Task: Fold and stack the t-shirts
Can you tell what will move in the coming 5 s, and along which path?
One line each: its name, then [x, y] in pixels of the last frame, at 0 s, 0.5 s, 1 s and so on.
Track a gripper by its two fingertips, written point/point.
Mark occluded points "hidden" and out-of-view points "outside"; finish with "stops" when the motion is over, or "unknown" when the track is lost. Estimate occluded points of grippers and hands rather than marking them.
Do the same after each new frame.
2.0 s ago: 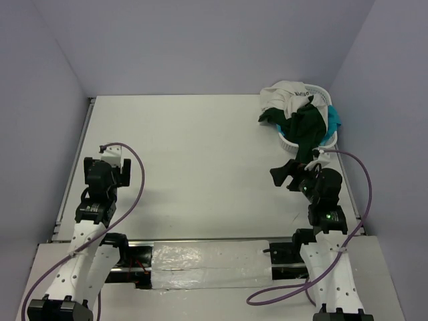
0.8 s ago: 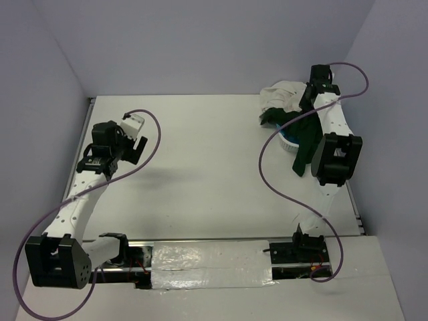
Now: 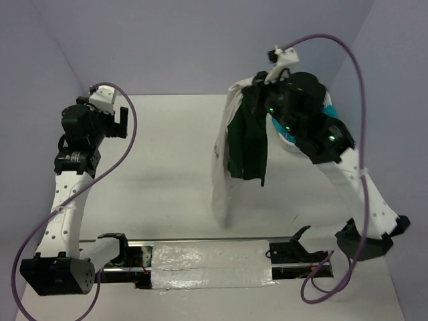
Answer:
white and green Charlie Brown t-shirt: [239, 144] [197, 158] [197, 158] [197, 158] [207, 147] [234, 127] [239, 143] [238, 142] [233, 137] [216, 83] [196, 154]
robot's left gripper: [101, 112]/[127, 118] [139, 121]/[155, 131] [170, 188]/[182, 202] [182, 200]/[183, 201] [143, 153]/[143, 153] [190, 160]/[198, 176] [188, 165]/[197, 176] [197, 162]/[206, 172] [189, 150]/[189, 150] [130, 43]/[130, 43] [129, 182]/[130, 183]
robot's right gripper: [243, 89]/[245, 89] [213, 107]/[233, 110] [205, 138]/[216, 139] [190, 147]/[197, 148] [216, 115]/[216, 115] [250, 63]/[250, 63] [251, 101]/[251, 101] [255, 100]/[255, 100] [265, 96]/[265, 96] [299, 40]/[299, 40] [239, 210]/[247, 207]

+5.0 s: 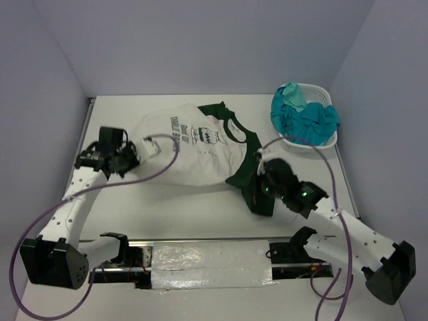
white and green Charlie Brown t-shirt: [197, 153] [189, 168] [189, 168] [189, 168] [189, 167] [190, 166] [189, 164] [187, 163] [188, 121] [195, 58] [194, 94]
robot's left gripper: [131, 164]/[131, 164] [111, 184]/[121, 198] [151, 207]/[147, 227] [152, 212]/[145, 231] [142, 214]/[141, 216] [141, 210]/[141, 210] [128, 198]/[128, 198] [113, 193]/[113, 193] [127, 85]/[127, 85] outside [118, 73]/[118, 73]
robot's right gripper: [245, 190]/[245, 190] [238, 196]/[257, 198] [255, 194]/[273, 202] [254, 192]/[270, 200] [256, 193]/[269, 201] [256, 197]/[276, 205] [250, 204]/[270, 210] [234, 211]/[234, 211] [239, 85]/[239, 85] outside [259, 104]/[259, 104]

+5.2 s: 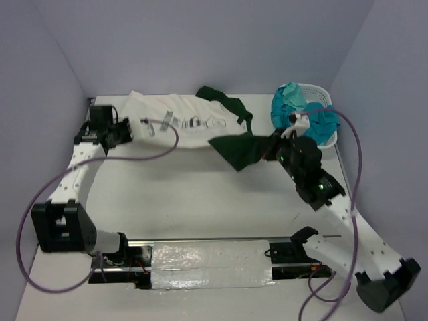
white and green Charlie Brown t-shirt: [191, 124] [187, 169] [186, 167] [185, 166] [185, 166] [185, 165] [185, 159] [184, 155] [183, 154] [183, 154] [184, 159]
robot's left gripper: [123, 131]/[123, 131] [121, 207]/[121, 207] [98, 146]/[109, 163] [111, 162]/[120, 173] [119, 172]/[127, 178] [121, 177]/[121, 177] [111, 172]/[111, 172] [103, 157]/[103, 157] [96, 156]/[114, 160] [96, 181]/[114, 183] [110, 183]/[110, 183]
robot's right gripper: [259, 137]/[259, 137] [247, 204]/[247, 204] [243, 185]/[243, 185] [234, 178]/[234, 178] [235, 178]/[235, 178] [238, 178]/[238, 178] [242, 174]/[242, 174] [242, 147]/[242, 147] [234, 139]/[247, 141] [249, 171]/[264, 175] [251, 183]/[251, 183]

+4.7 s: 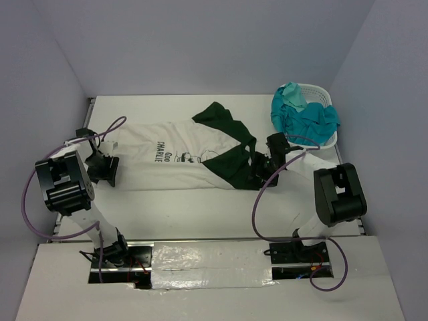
white and green Charlie Brown t-shirt: [183, 154] [184, 162] [183, 171] stops
robot's left gripper: [101, 184]/[114, 185] [106, 185]/[106, 185] [92, 198]/[110, 204] [148, 118]/[151, 122] [227, 190]/[224, 199] [238, 195]/[232, 203] [231, 201]/[228, 205] [229, 203]/[229, 203] [229, 202]/[229, 202] [229, 202]/[229, 202] [224, 194]/[224, 194]
robot's right gripper: [246, 180]/[260, 186] [256, 190]/[256, 190] [255, 203]/[268, 213] [259, 164]/[262, 166] [249, 168]/[255, 171] [249, 171]/[255, 173] [248, 175]/[254, 176] [249, 177]/[252, 178] [247, 172]/[254, 174] [248, 180]/[250, 180] [253, 180]/[253, 180]

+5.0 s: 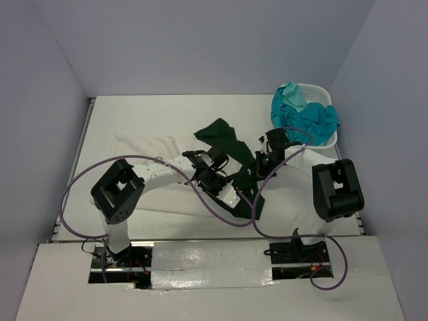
white and green Charlie Brown t-shirt: [182, 174] [182, 174] [182, 174] [182, 174] [182, 174] [182, 177] [184, 187] [185, 190] [185, 190] [185, 190] [188, 177]
robot's left gripper: [224, 194]/[224, 194] [221, 193]/[221, 193] [221, 199]/[205, 214] [144, 139]/[151, 154] [93, 189]/[109, 193] [108, 198]/[108, 198] [95, 222]/[112, 229] [77, 153]/[90, 154] [103, 157]/[120, 157] [115, 158]/[115, 158] [111, 141]/[111, 141]
robot's right gripper: [253, 180]/[253, 180] [256, 181]/[256, 181] [245, 196]/[262, 200] [252, 197]/[269, 205] [248, 203]/[259, 210] [257, 207]/[257, 207] [260, 210]/[276, 221] [242, 122]/[250, 124] [224, 136]/[237, 139] [220, 144]/[220, 144] [250, 115]/[250, 115]

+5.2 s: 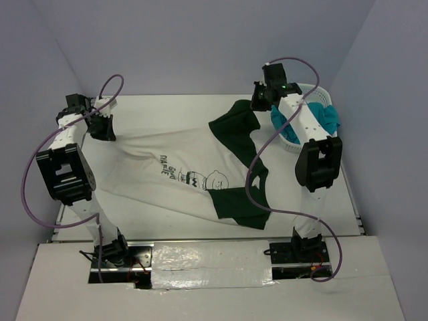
white and green Charlie Brown t-shirt: [191, 168] [189, 180] [189, 182] [189, 181] [188, 177] [187, 177] [186, 178] [187, 178] [187, 179] [189, 182] [189, 183]
robot's left gripper: [115, 138]/[115, 138] [120, 151]/[120, 151] [110, 159]/[117, 162] [121, 168]/[125, 170] [116, 146]/[116, 146] [116, 148]/[116, 148] [128, 114]/[128, 114] [132, 120]/[132, 120] [123, 139]/[123, 139] [120, 149]/[126, 157] [152, 121]/[153, 123]
robot's right gripper: [250, 109]/[250, 109] [245, 150]/[245, 150] [240, 170]/[240, 170] [241, 169]/[241, 169] [249, 151]/[249, 151] [249, 167]/[249, 167] [258, 124]/[258, 124] [253, 129]/[253, 129] [242, 174]/[242, 174] [229, 199]/[240, 196] [242, 182]/[244, 183]

